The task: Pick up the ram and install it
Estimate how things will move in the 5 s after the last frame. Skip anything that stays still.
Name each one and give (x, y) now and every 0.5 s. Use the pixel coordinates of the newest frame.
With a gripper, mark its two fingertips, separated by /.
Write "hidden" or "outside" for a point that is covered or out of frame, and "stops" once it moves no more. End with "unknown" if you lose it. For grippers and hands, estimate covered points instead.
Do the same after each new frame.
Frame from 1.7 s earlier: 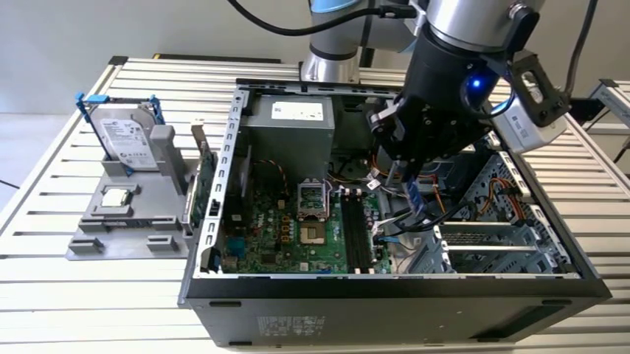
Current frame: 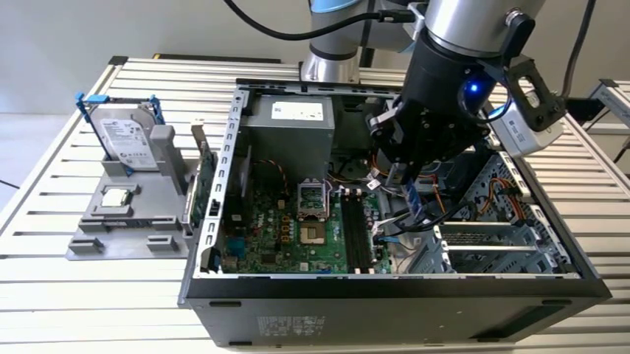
blue RAM stick: (405, 178) (404, 180) (404, 182) (403, 184) (403, 186) (402, 188) (401, 190) stops
gripper: (405, 179)/(405, 179) (405, 180)/(405, 180) (404, 182)/(404, 182) (403, 183)/(403, 183) (402, 186)/(402, 186) (401, 188)/(401, 188) (401, 189)/(401, 189) (399, 192)/(399, 192) (396, 193)/(396, 193) (395, 190)/(395, 190) (394, 188)/(394, 188)

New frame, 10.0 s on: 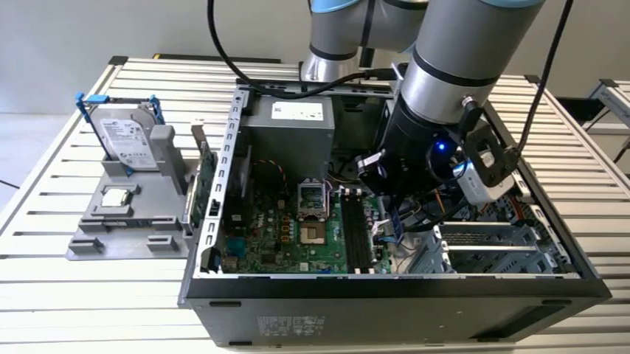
blue RAM stick: (391, 206) (391, 206) (390, 206) (388, 206) (386, 206) (383, 208) (381, 209) (378, 211) stops
gripper: (391, 206)/(391, 206) (391, 206)/(391, 206) (391, 207)/(391, 207) (389, 207)/(389, 207) (387, 208)/(387, 208) (384, 209)/(384, 209) (380, 212)/(380, 212) (378, 215)/(378, 215) stops

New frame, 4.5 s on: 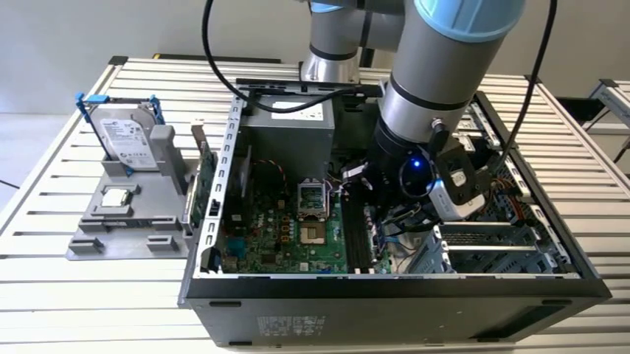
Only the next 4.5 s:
blue RAM stick: (377, 213) (377, 214) (376, 216) (375, 218) (375, 219) (374, 221) stops

